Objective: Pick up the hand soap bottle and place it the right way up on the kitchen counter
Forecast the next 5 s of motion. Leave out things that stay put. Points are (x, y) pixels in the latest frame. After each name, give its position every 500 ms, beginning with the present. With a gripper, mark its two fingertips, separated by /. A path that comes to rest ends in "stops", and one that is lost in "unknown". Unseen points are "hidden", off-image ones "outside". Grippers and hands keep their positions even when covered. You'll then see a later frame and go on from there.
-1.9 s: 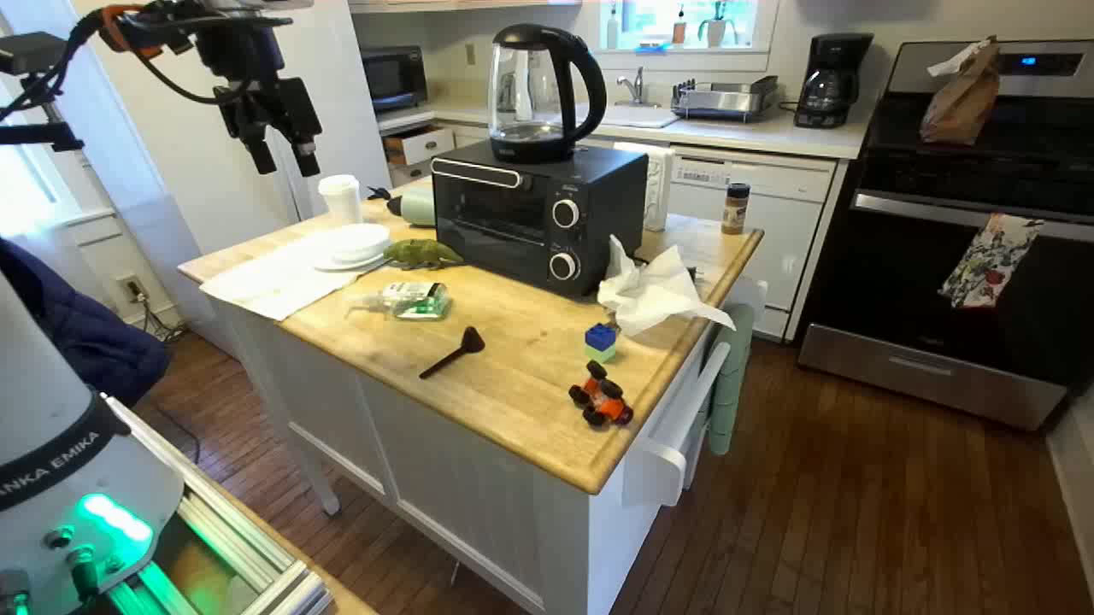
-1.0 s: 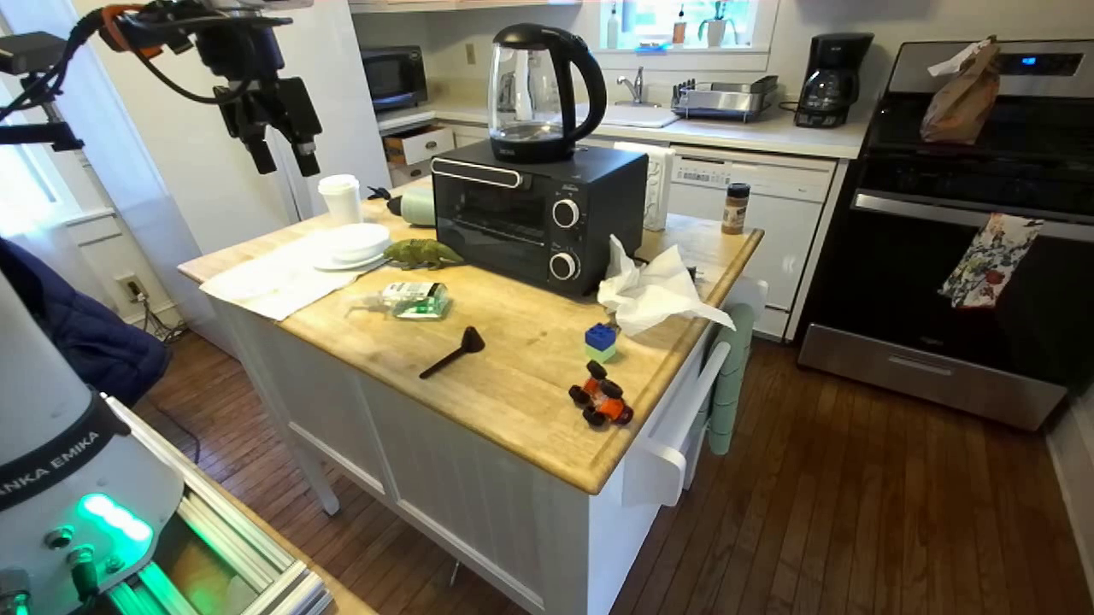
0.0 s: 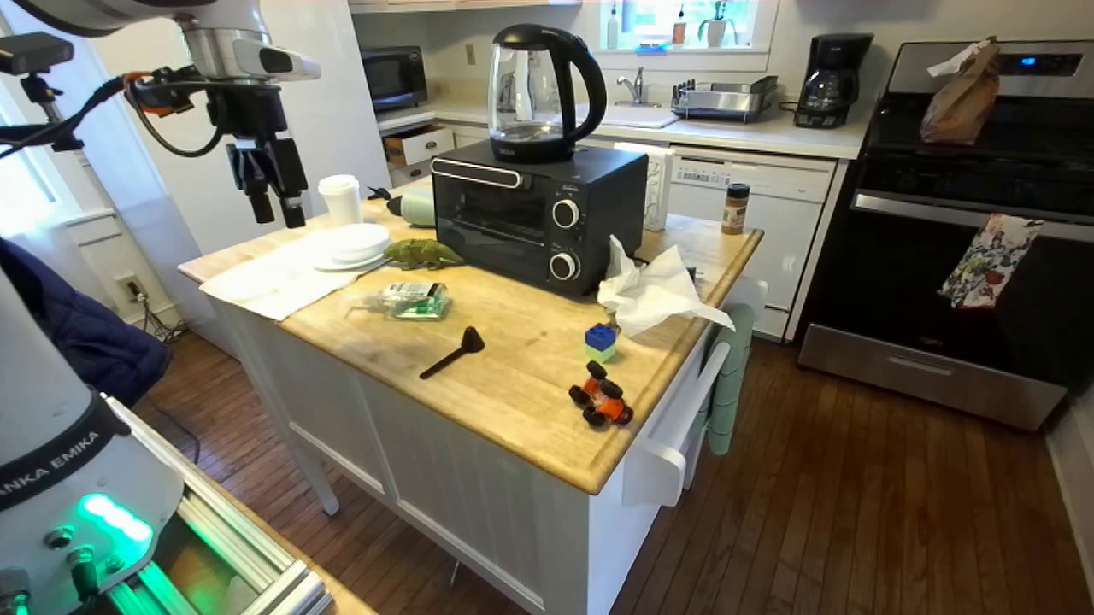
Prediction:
gripper: (298, 225)/(270, 221) (309, 240)/(295, 233) (334, 271)/(339, 251) (338, 287)/(348, 264) (341, 302)/(353, 279) (359, 307)/(372, 281) (360, 308)/(375, 281) (365, 310)/(377, 290) (371, 309)/(376, 300) (369, 308)/(376, 298) (376, 305)/(384, 295)

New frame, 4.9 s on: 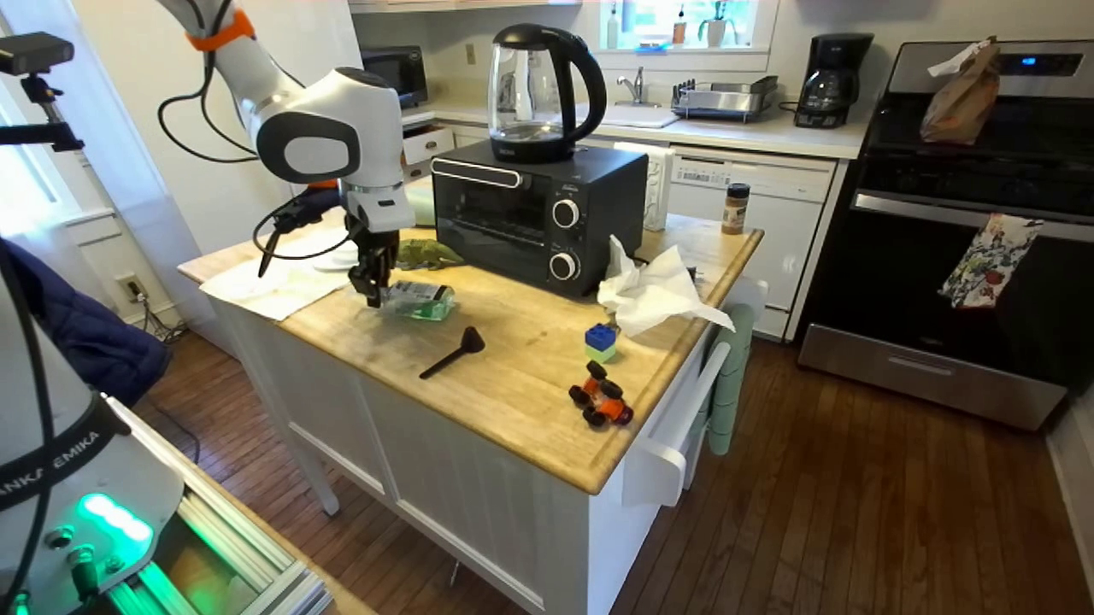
clear green hand soap bottle: (412, 301) (424, 305) (430, 305) (419, 294) (402, 283) (385, 278) (369, 279) (364, 280) (364, 284) stops
gripper: (375, 304)/(382, 295) (385, 305)/(394, 296) (391, 298)/(402, 290) (379, 279)/(390, 271) (365, 260)/(378, 252) (347, 247)/(361, 240) (333, 242)/(348, 234) (329, 247)/(344, 240) (329, 248)/(344, 242) (326, 253)/(342, 246) (328, 259)/(354, 248)

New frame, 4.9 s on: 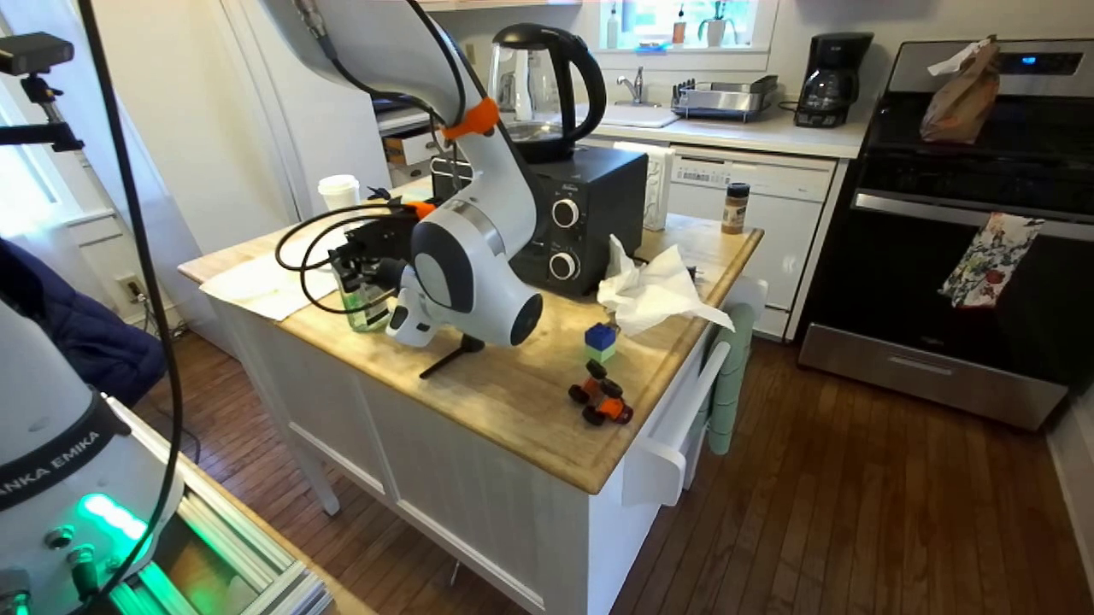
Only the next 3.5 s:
gripper: (329, 257)/(351, 248) (327, 264)/(372, 244) (334, 262)/(380, 244) (345, 265)/(389, 254) (368, 276)/(406, 263) (387, 278)/(420, 259) (374, 253)/(411, 235) (367, 239)/(406, 220)

